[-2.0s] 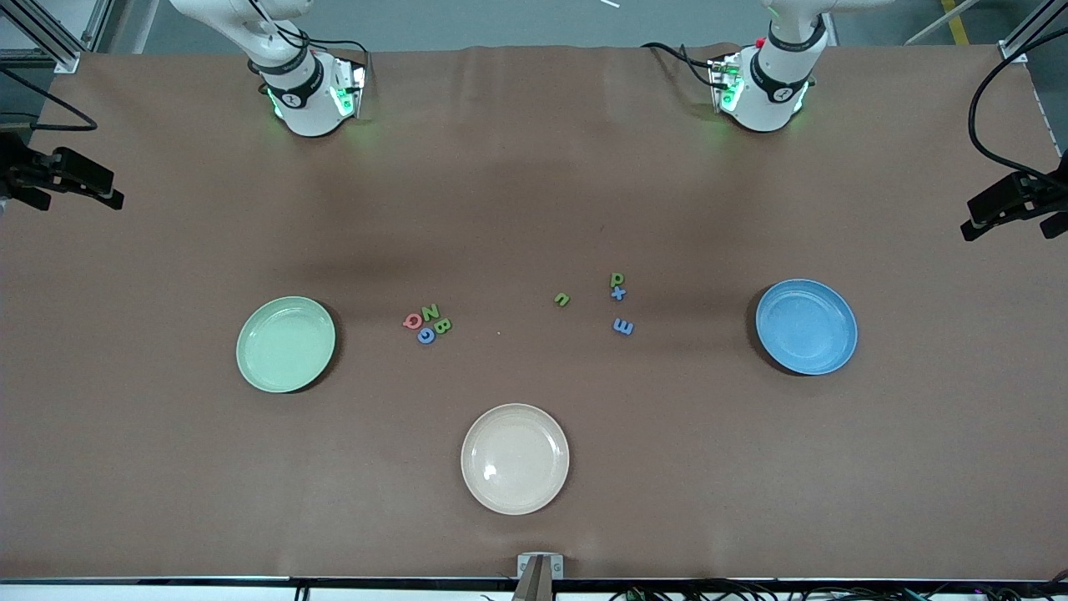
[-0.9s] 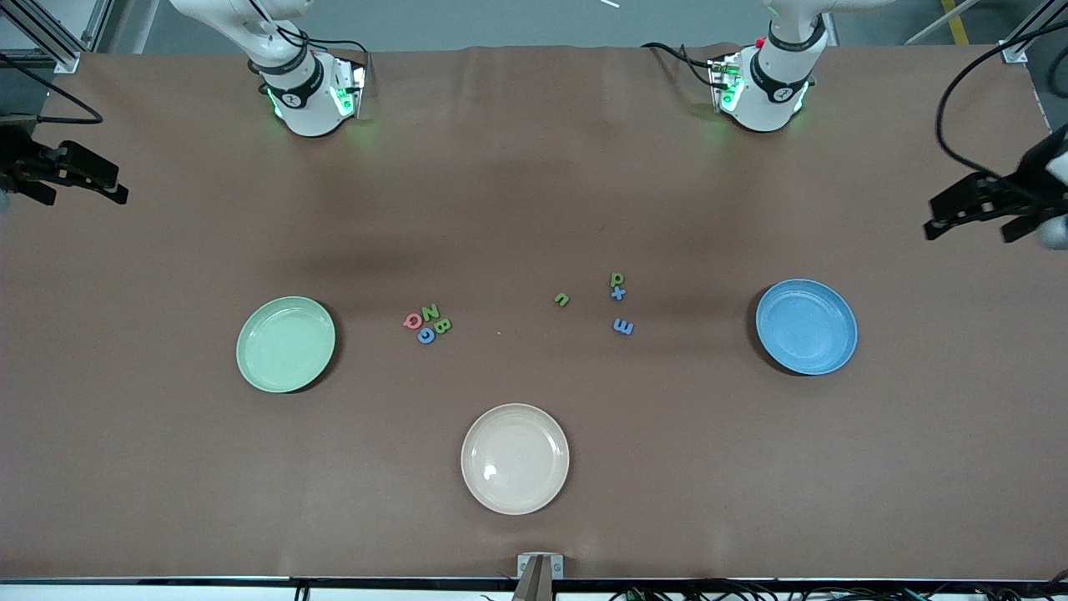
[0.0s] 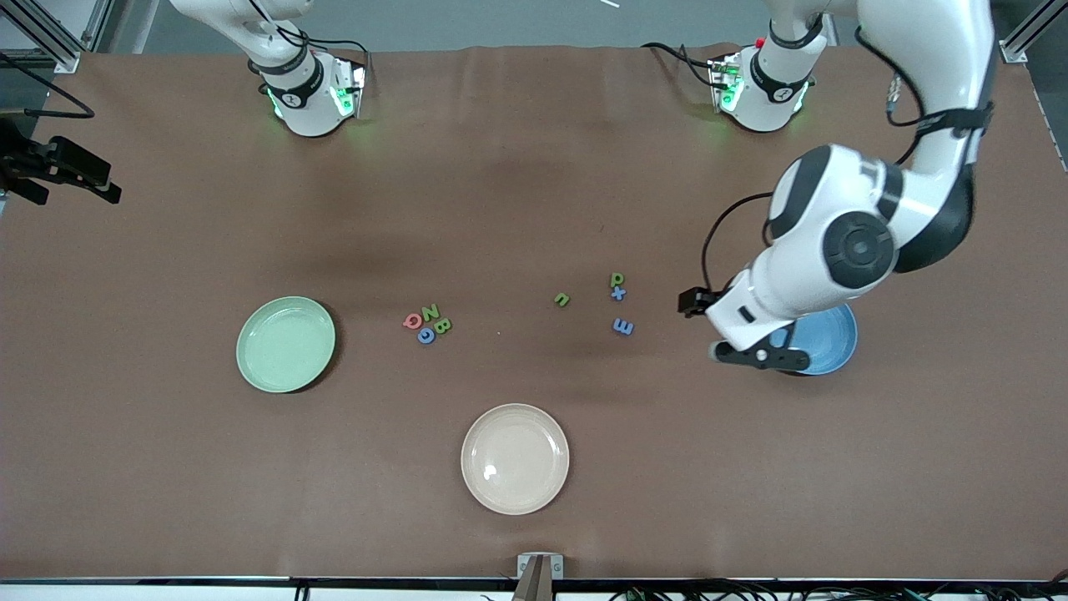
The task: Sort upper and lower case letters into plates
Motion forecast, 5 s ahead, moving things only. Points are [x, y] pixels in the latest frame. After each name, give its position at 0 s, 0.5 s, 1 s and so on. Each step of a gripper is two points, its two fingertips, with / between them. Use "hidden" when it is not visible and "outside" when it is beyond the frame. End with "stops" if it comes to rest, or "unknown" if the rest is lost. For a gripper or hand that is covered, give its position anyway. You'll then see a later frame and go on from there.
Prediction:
robot's left gripper: [690, 312]/[744, 318] [634, 334]/[682, 339] [604, 332]/[649, 337] [602, 324]/[643, 330] [609, 323]/[638, 328] [609, 325]/[634, 330] [612, 326]/[631, 329] [619, 325]/[638, 328] [678, 321]/[699, 325] [775, 316]/[797, 320] [822, 314]/[843, 320]
robot's right gripper: [51, 200]/[118, 198] [102, 256]/[161, 256] [177, 292]/[231, 300] [312, 334]/[357, 344] [379, 348]/[421, 356] [406, 336]/[443, 344] [410, 332]/[443, 340] [412, 333]/[442, 340] [416, 335]/[435, 340] [408, 337]/[424, 340] [306, 345]/[324, 345]

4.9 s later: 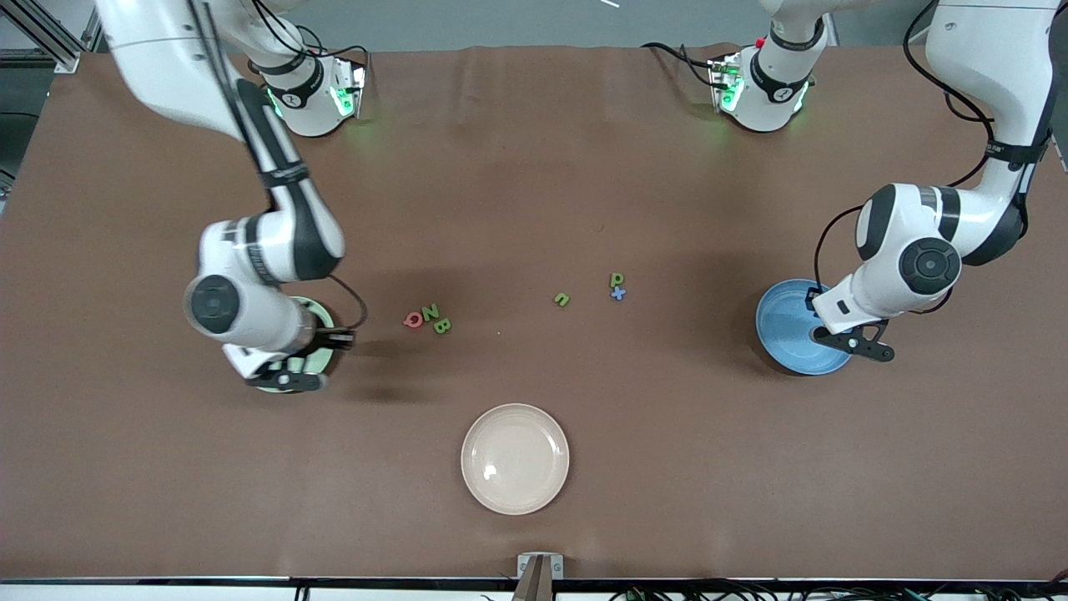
robot's left gripper: [818, 313]/[839, 319] [825, 315]/[845, 323] [820, 320]/[839, 328] [819, 320]/[838, 328] [811, 319]/[845, 333] [761, 312]/[810, 319] [668, 310]/[714, 301] [614, 301]/[656, 289] [602, 299]/[641, 288] [605, 297]/[633, 290] [608, 297]/[626, 293]
robot's right gripper: [329, 344]/[346, 345] [273, 339]/[289, 338] [283, 331]/[299, 330] [272, 331]/[305, 328] [284, 328]/[328, 336] [354, 314]/[390, 335] [392, 309]/[422, 332] [397, 311]/[424, 331] [405, 318]/[419, 329] [404, 318]/[416, 327] [341, 332]/[356, 339]

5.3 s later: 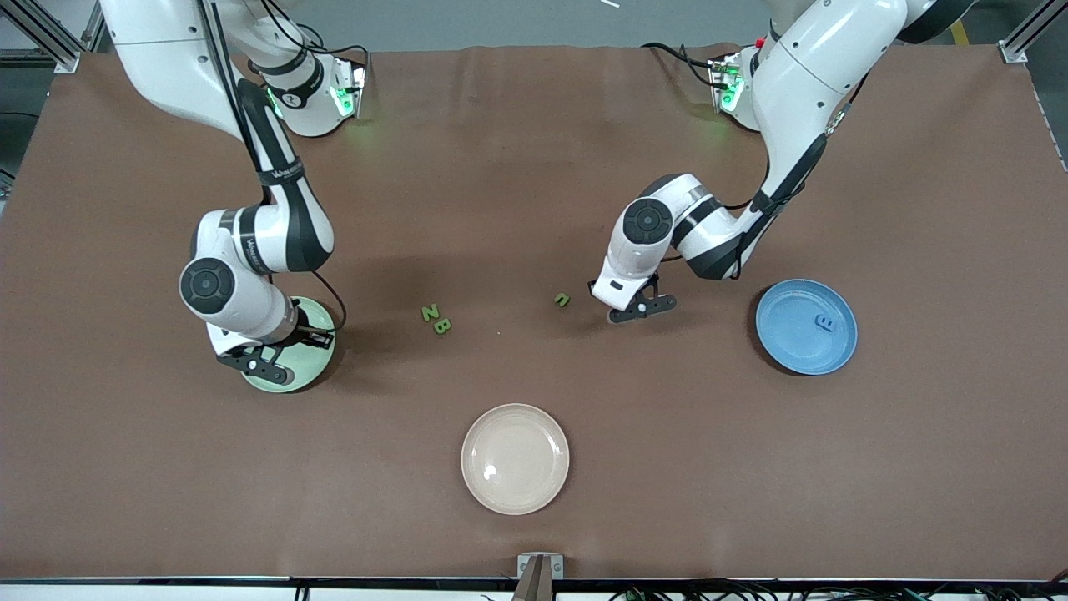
robot's left gripper: [609, 297]/[624, 293] [610, 299]/[624, 295] [655, 325]/[672, 322] [754, 329]/[771, 329] [789, 317]/[806, 318] [795, 307]/[811, 309] [798, 306]/[814, 308] [786, 307]/[821, 314] [738, 303]/[785, 308] [648, 286]/[694, 289] [606, 279]/[649, 282]
robot's right gripper: [308, 338]/[324, 344] [299, 336]/[314, 341] [299, 334]/[314, 339] [300, 334]/[316, 339] [286, 328]/[327, 341] [363, 313]/[404, 330] [398, 310]/[442, 311] [405, 313]/[446, 307] [412, 310]/[449, 303] [414, 314]/[450, 307] [423, 316]/[443, 311]

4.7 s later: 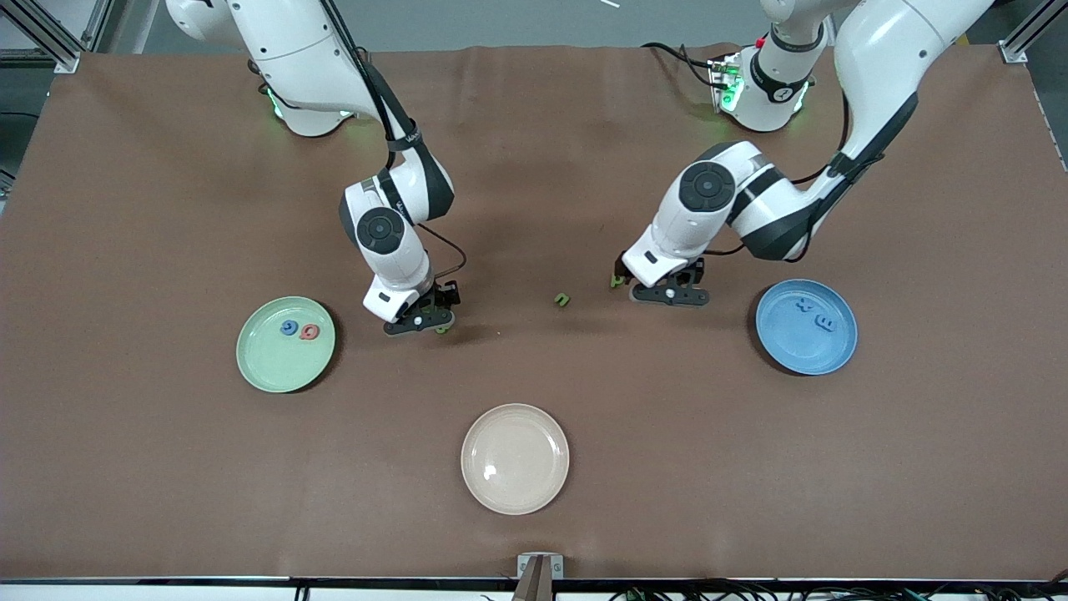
robot's left gripper: [628, 281]/[673, 285] [598, 279]/[641, 283] [596, 276]/[634, 281] [603, 277]/[631, 279] [605, 279]/[624, 280] [607, 280]/[619, 281] [632, 300]/[645, 301] [697, 321]/[711, 322] [768, 328]/[782, 330] [786, 326]/[800, 329] [793, 327]/[806, 331]
robot's right gripper: [416, 316]/[449, 308] [425, 316]/[441, 312] [388, 321]/[403, 317] [285, 336]/[300, 329] [254, 346]/[268, 339] [260, 352]/[274, 346] [252, 356]/[281, 343] [291, 333]/[336, 328] [389, 307]/[433, 316] [415, 318]/[455, 330] [427, 316]/[465, 325]

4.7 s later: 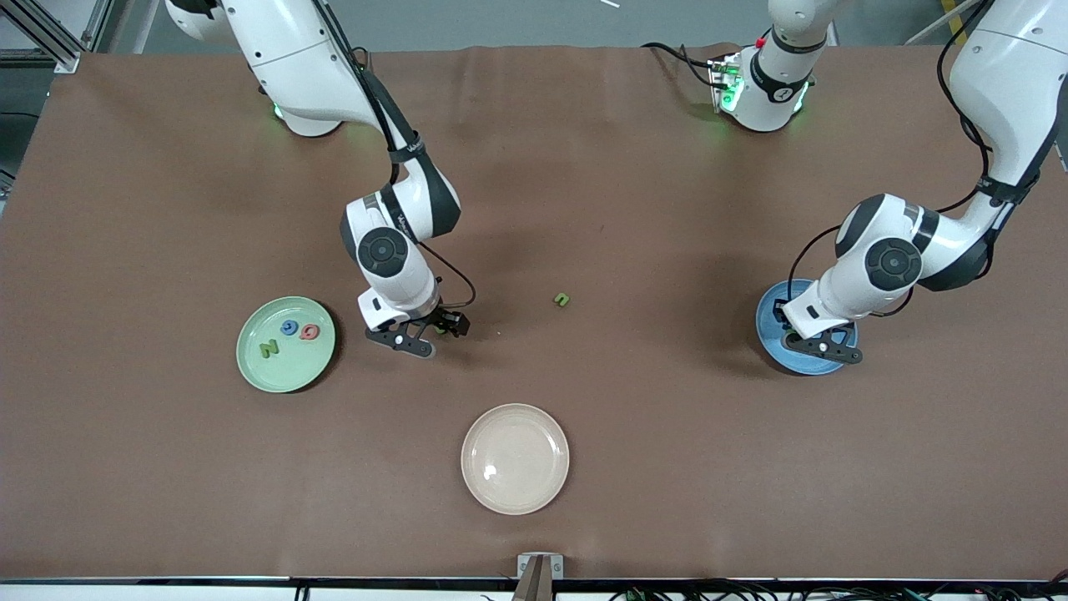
robot's left gripper: [787, 326]/[800, 329] [797, 329]/[810, 333] [797, 332]/[811, 336] [765, 324]/[810, 334] [675, 301]/[723, 303] [583, 264]/[629, 267] [543, 277]/[586, 279] [540, 298]/[581, 299] [546, 302]/[574, 302] stops
robot's right gripper: [418, 319]/[458, 331] [429, 317]/[462, 325] [429, 317]/[459, 325] [431, 318]/[458, 325] [431, 320]/[457, 326] [431, 322]/[456, 328] [433, 323]/[455, 329] [435, 324]/[451, 328] [431, 324]/[447, 328] [357, 345]/[374, 346] [285, 357]/[302, 355]

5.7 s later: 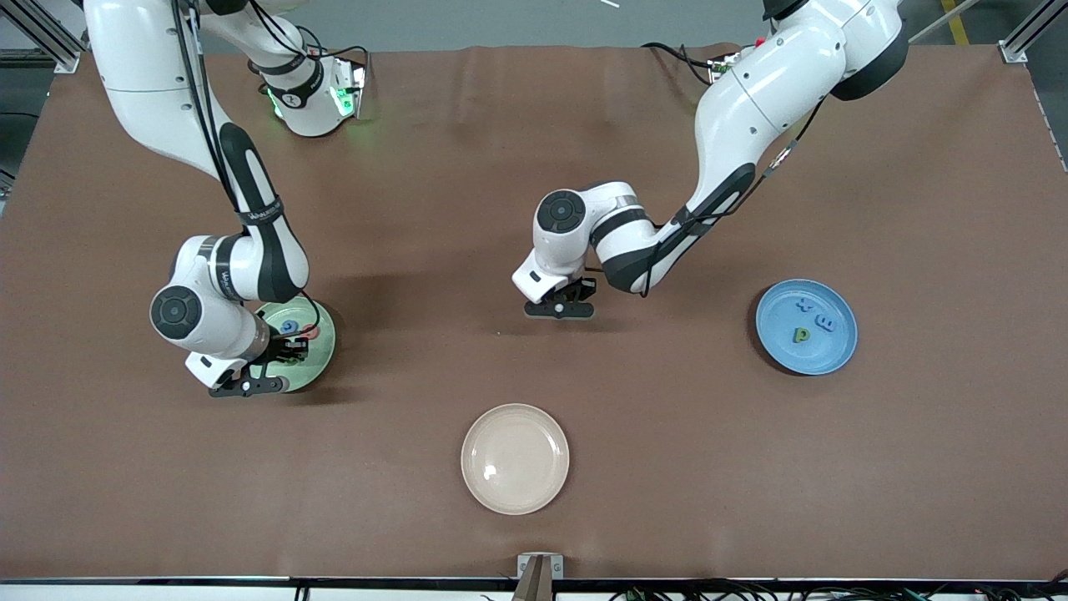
robot's left gripper: [552, 302]/[567, 302] [560, 300]/[574, 300] [614, 307]/[630, 307] [734, 302]/[750, 304] [780, 306]/[796, 309] [784, 313]/[800, 317] [775, 316]/[790, 320] [773, 316]/[788, 320] [769, 316]/[802, 323] [788, 312]/[837, 318] [787, 311]/[836, 315]
robot's right gripper: [285, 358]/[301, 357] [278, 359]/[308, 356] [270, 354]/[313, 349] [267, 342]/[312, 339] [266, 346]/[312, 342] [261, 348]/[307, 343] [254, 342]/[302, 337] [147, 316]/[205, 316] [123, 320]/[185, 320] [127, 319]/[189, 318] [104, 292]/[166, 291]

